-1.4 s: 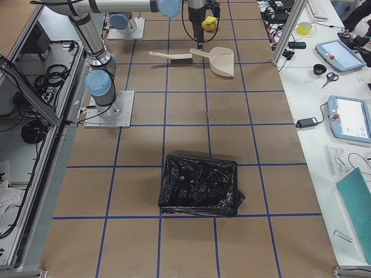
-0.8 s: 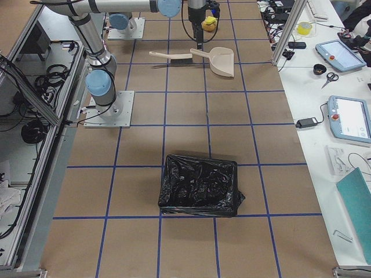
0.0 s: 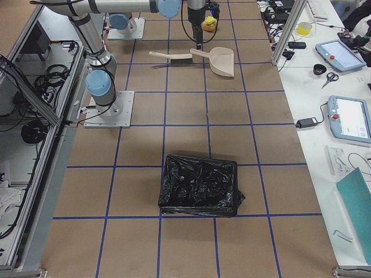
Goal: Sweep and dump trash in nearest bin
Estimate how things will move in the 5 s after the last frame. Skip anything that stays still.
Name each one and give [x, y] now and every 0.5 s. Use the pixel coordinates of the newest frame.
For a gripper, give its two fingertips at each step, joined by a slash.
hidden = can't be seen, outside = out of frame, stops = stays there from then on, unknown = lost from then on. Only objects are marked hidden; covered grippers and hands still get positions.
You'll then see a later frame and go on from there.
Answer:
robot's left gripper: outside outside outside outside outside outside/[216, 5] [223, 13]/[221, 21] [223, 28]/[220, 35] [214, 42]/[210, 50] [204, 50]/[200, 57] [199, 52]/[195, 59]
robot's right gripper: [196, 39]/[199, 49] [195, 39]/[198, 50] [195, 41]/[198, 51] [193, 41]/[195, 52] [190, 36]/[191, 48] [193, 38]/[194, 49] [186, 43]/[187, 53] [173, 49]/[175, 58] [165, 49]/[167, 58] [162, 54]/[164, 61] [162, 55]/[163, 61]

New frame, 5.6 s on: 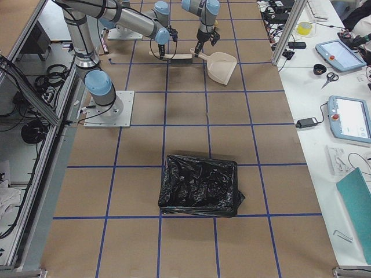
beige hand brush with dark bristles: [175, 57] [175, 56] [180, 53] [186, 48] [191, 44] [197, 41] [202, 38] [205, 34] [205, 31] [205, 27] [206, 22]
beige dustpan: [220, 65] [223, 64] [227, 42] [232, 18] [233, 4] [225, 5] [217, 7] [212, 8] [210, 11] [209, 13] [209, 13]
orange-brown potato-like lump: hidden hidden hidden hidden [209, 27] [209, 27] [209, 27] [209, 27] hidden hidden [209, 16]
robot's left gripper: [197, 54]/[196, 57] [201, 50]/[199, 53] [217, 30]/[214, 33] outside/[219, 1] outside outside outside outside outside outside outside
robot's right gripper: [161, 55]/[162, 59] [161, 56]/[161, 58] [162, 54]/[163, 57] [169, 49]/[169, 51] [178, 42]/[179, 45] [188, 39]/[189, 41] [192, 38]/[192, 40] [190, 31]/[190, 33] [191, 29]/[190, 31] [191, 24]/[191, 26] [191, 20]/[191, 23]

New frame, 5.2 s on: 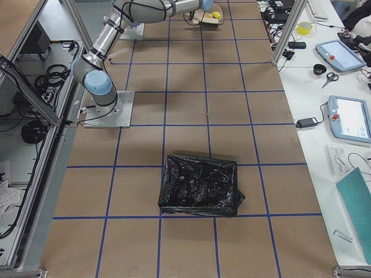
beige hand brush with dark bristles: [207, 20] [207, 15] [207, 9] [205, 6] [204, 5] [202, 3] [197, 4] [192, 5] [187, 5] [193, 7] [199, 8]
yellow sponge: [216, 14] hidden hidden hidden hidden hidden hidden hidden [201, 12] hidden hidden
orange-brown potato-like lump: [209, 16] hidden hidden [207, 12] [207, 12] [207, 12] [208, 11] [209, 11] [210, 10] [210, 8] [211, 7]
robot's right gripper: [191, 17]/[191, 20] [191, 9]/[190, 13] [191, 7]/[190, 10] [188, 1]/[187, 4] [185, 2]/[185, 5] [186, 1]/[185, 4] [183, 1]/[183, 4] [175, 3]/[174, 6] [172, 2]/[171, 5] outside/[167, 3] [174, 3]/[173, 6]

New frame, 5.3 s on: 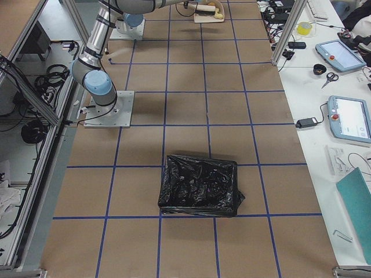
beige hand brush with dark bristles: [203, 9] [206, 22] [209, 35] [202, 46] [185, 54] [180, 55] [176, 56] [173, 57] [172, 58] stops
robot's right gripper: [187, 6]/[186, 9] [202, 17]/[202, 20] [201, 32]/[201, 35] [185, 43]/[186, 46] [169, 50]/[169, 53] [161, 53]/[161, 55] [159, 53]/[159, 56] [157, 55]/[157, 57] [158, 56]/[158, 59] [158, 52]/[158, 60] [159, 51]/[159, 59]

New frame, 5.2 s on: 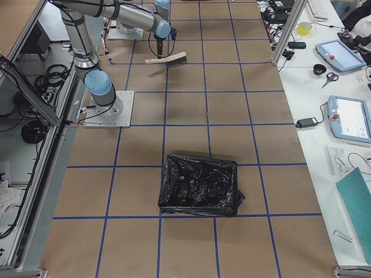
beige dustpan: hidden [240, 1] [237, 11] [233, 22] [229, 35] [223, 51] [221, 58] stops
robot's left gripper: outside outside outside [213, 8]/[212, 10] [206, 27]/[205, 30] [202, 43]/[201, 46] [200, 49]/[200, 52] [200, 51]/[200, 54] [199, 52]/[199, 55] [204, 40]/[204, 48] [213, 14]/[213, 22]
robot's right gripper: [159, 51]/[159, 59] [164, 48]/[165, 56] [174, 47]/[176, 55] [186, 49]/[188, 58] [195, 43]/[198, 52] [197, 36]/[201, 46] [198, 34]/[202, 44] stops

